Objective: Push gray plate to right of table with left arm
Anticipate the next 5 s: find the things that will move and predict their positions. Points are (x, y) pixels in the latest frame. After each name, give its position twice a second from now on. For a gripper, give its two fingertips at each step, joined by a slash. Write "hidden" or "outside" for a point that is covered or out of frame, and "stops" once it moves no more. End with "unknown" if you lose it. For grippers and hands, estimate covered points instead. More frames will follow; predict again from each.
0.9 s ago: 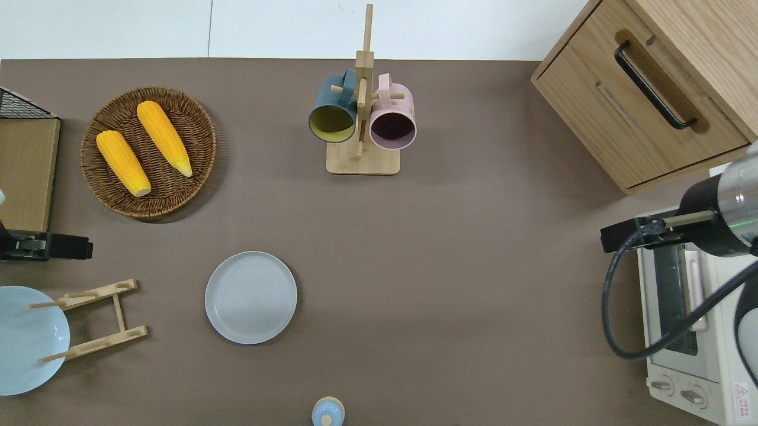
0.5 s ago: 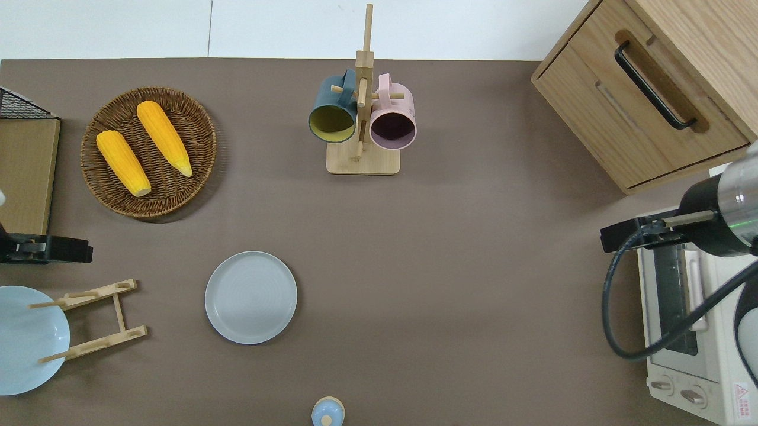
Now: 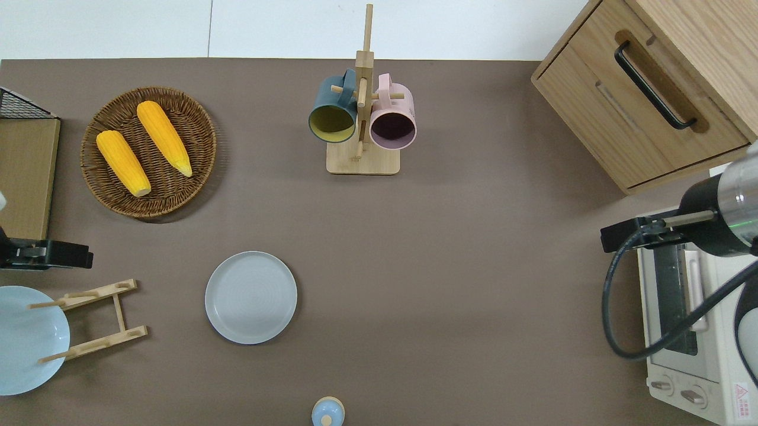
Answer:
gray plate: (251, 297) (251, 297) (251, 297) (251, 297) (251, 297) (251, 297) (251, 297) (252, 297) (257, 297) (281, 297) (341, 296)
left gripper: (92, 254)/(91, 265) (115, 263)/(114, 272) (140, 268)/(139, 278) (182, 277)/(182, 288) (218, 293)/(218, 303) (227, 300)/(227, 310) (230, 300)/(230, 309) (232, 299)/(232, 309) (232, 298)/(232, 307) (257, 298)/(257, 307) (321, 297)/(322, 307)

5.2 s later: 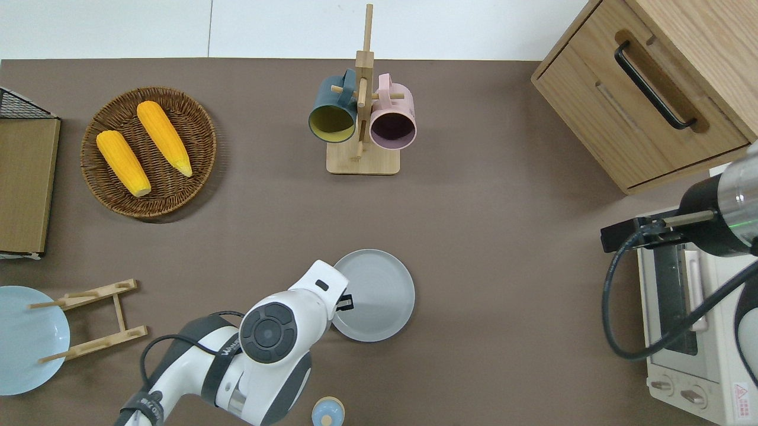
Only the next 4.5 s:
gray plate: (370, 295) (402, 294) (434, 293) (452, 292) (462, 292) (472, 291) stops
left gripper: (352, 297)/(353, 306) (385, 297)/(387, 306) (419, 297)/(421, 306) (437, 295)/(439, 303) (446, 291)/(447, 300) (454, 288)/(455, 296) (421, 269)/(422, 279) (360, 259)/(360, 270) (289, 252)/(289, 264) (219, 245)/(218, 258)

